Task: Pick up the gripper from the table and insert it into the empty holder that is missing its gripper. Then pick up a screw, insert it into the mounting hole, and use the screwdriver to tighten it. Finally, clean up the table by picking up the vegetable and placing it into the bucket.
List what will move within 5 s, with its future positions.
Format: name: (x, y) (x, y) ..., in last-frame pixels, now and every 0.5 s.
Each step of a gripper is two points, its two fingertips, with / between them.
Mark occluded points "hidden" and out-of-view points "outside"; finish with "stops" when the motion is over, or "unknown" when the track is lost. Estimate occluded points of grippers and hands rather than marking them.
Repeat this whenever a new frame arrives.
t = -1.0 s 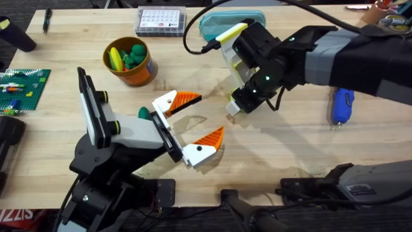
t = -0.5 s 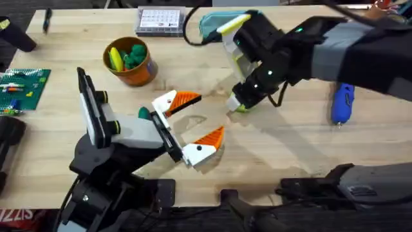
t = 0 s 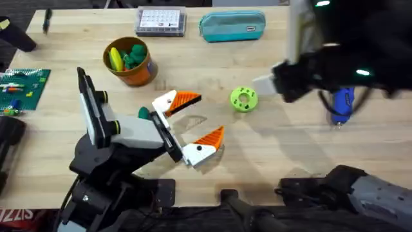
robot's right gripper: (259, 81)/(271, 75) (276, 90)/(288, 85) (252, 105)/(262, 102) (243, 105)/(253, 102) (242, 109)/(251, 106) (242, 109)/(251, 105) (242, 107)/(249, 104) (242, 104)/(249, 102) (239, 100)/(247, 97) (240, 102)/(245, 100) (242, 103)/(246, 102)

